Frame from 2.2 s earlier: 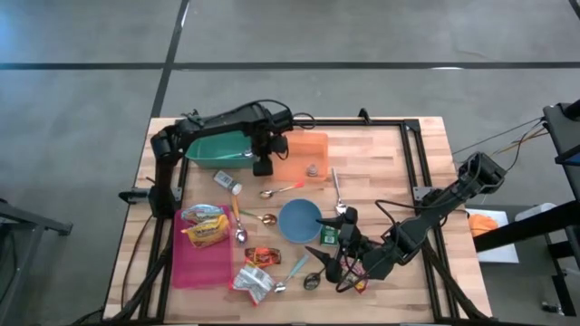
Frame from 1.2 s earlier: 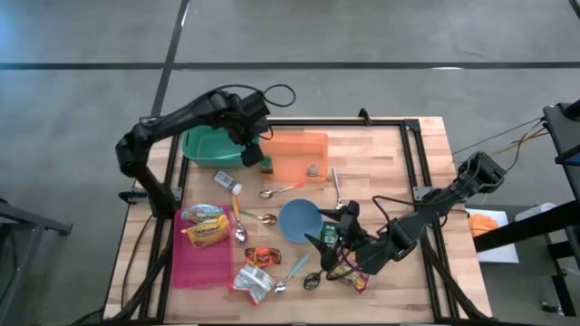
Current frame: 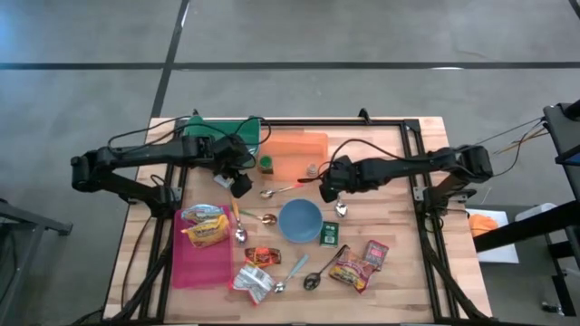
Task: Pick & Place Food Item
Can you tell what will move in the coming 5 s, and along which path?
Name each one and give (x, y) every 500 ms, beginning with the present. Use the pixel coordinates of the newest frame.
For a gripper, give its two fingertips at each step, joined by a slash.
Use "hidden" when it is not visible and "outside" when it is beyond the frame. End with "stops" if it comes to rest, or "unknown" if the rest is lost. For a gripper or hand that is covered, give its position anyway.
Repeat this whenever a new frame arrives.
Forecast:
plain silver spoon: (338, 194) (338, 194) (338, 194) (338, 194) (341, 195) (346, 198) (351, 200) (326, 210) (306, 211) (304, 215) (298, 222)
robot's left gripper: (244, 169)/(251, 182) (244, 169)/(251, 183) (244, 169)/(251, 182) (244, 169)/(251, 182) (244, 169)/(251, 183) (243, 169)/(250, 183) (254, 179)/(254, 195) (267, 199)/(265, 210) (272, 201)/(271, 211) (284, 204)/(279, 220) (288, 204)/(279, 221)
robot's right gripper: (330, 186)/(349, 177) (335, 195)/(353, 186) (333, 195)/(351, 187) (337, 195)/(346, 190) (339, 192)/(339, 191) (348, 193)/(349, 192) (349, 201)/(349, 201) (323, 211)/(323, 211) (306, 217)/(306, 217) (303, 220)/(303, 220) (297, 227)/(297, 227)

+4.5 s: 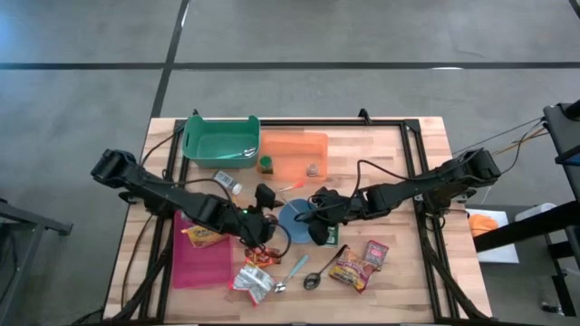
plain silver spoon: (304, 215) (298, 222) (292, 229) (289, 233) (289, 233) (287, 229) (276, 216) (256, 193) (245, 178) (239, 167) (233, 157)
robot's left gripper: (284, 204)/(279, 220) (288, 204)/(279, 221) (285, 208)/(278, 224) (283, 220)/(281, 225) (282, 227)/(282, 227) (280, 222)/(280, 222) (272, 216)/(272, 216) (254, 196)/(254, 196) (228, 150)/(228, 150) (224, 145)/(224, 145) (231, 153)/(231, 153)
robot's right gripper: (303, 220)/(303, 220) (297, 227)/(297, 227) (286, 233)/(286, 232) (286, 232)/(286, 232) (286, 232)/(287, 232) (285, 233)/(287, 228) (284, 232)/(289, 218) (286, 214)/(293, 200) (288, 219)/(296, 203) (289, 219)/(296, 202) (289, 224)/(296, 207)

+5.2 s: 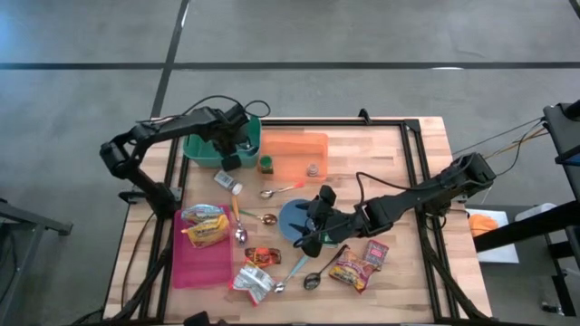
robot's left gripper: (231, 152)/(231, 152) (223, 154)/(223, 154) (226, 157)/(226, 157) (226, 157)/(226, 157) (225, 156)/(226, 158) (224, 153)/(228, 160) (224, 147)/(229, 157) (222, 144)/(225, 155) (233, 167)/(231, 181) (235, 182)/(232, 195) (237, 181)/(232, 200)

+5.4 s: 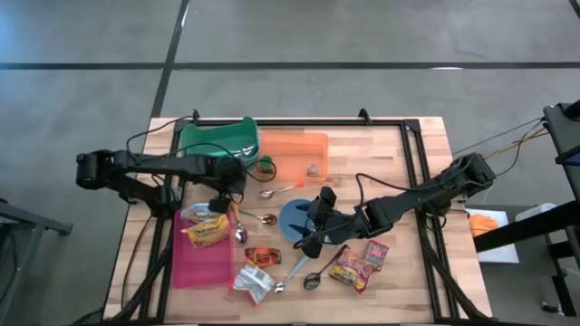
white-capped spice bottle: hidden hidden hidden hidden hidden (227, 191) (237, 198) (259, 209) (275, 210) (285, 211) (288, 210)
robot's left gripper: (237, 180)/(232, 199) (238, 179)/(232, 197) (237, 180)/(232, 198) (235, 184)/(232, 194) (236, 188)/(232, 197) (241, 189)/(238, 199) (250, 194)/(247, 204) (267, 202)/(266, 213) (284, 203)/(281, 215) (289, 203)/(285, 217) (290, 206)/(286, 220)

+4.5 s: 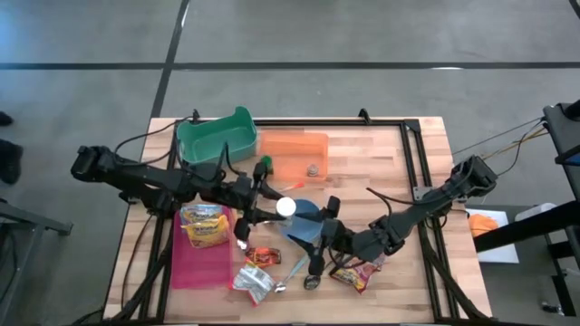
white-capped spice bottle: (285, 211) (288, 210) (287, 214) (286, 217) (285, 220) (290, 222) (292, 222) (290, 228) (288, 229) (281, 228) (278, 233)
robot's left gripper: (289, 203)/(285, 217) (290, 206)/(286, 220) (288, 212)/(283, 226) (287, 213)/(281, 228) (287, 213)/(282, 227) (294, 216)/(289, 230) (294, 216)/(288, 230) (294, 215)/(284, 240) (285, 211)/(276, 236) (284, 218)/(274, 242) (277, 227)/(266, 250)
robot's right gripper: (286, 231)/(294, 211) (287, 227)/(295, 208) (288, 231)/(295, 212) (288, 232)/(296, 212) (287, 237)/(293, 217) (286, 236)/(292, 216) (287, 233)/(292, 218) (288, 239)/(291, 224) (287, 240)/(290, 226) (282, 240)/(285, 226) (276, 244)/(278, 230)

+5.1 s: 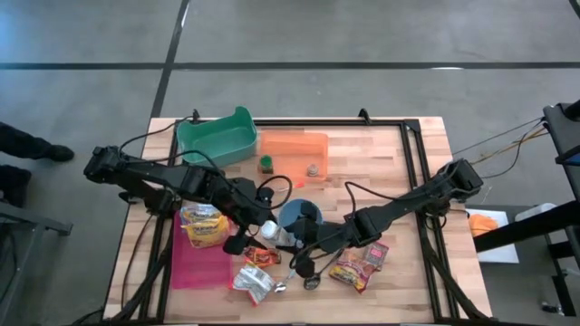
white-capped spice bottle: (277, 234) (275, 234) (274, 234) (274, 234) (274, 233) (269, 200) (272, 175) hidden hidden hidden hidden
robot's left gripper: (277, 228)/(266, 250) (279, 230)/(270, 252) (278, 230)/(270, 251) (277, 233)/(272, 245) (273, 227)/(269, 240) (265, 195)/(263, 208) (271, 165)/(271, 177) (283, 151)/(283, 162) (282, 150)/(281, 161) (280, 159)/(279, 169) (278, 162)/(277, 172)
robot's right gripper: (276, 244)/(278, 231) (275, 244)/(277, 231) (275, 246)/(277, 233) (276, 246)/(277, 233) (275, 251)/(278, 229) (275, 248)/(279, 224) (295, 231)/(304, 210) (306, 228)/(317, 208) (327, 217)/(341, 199) stops

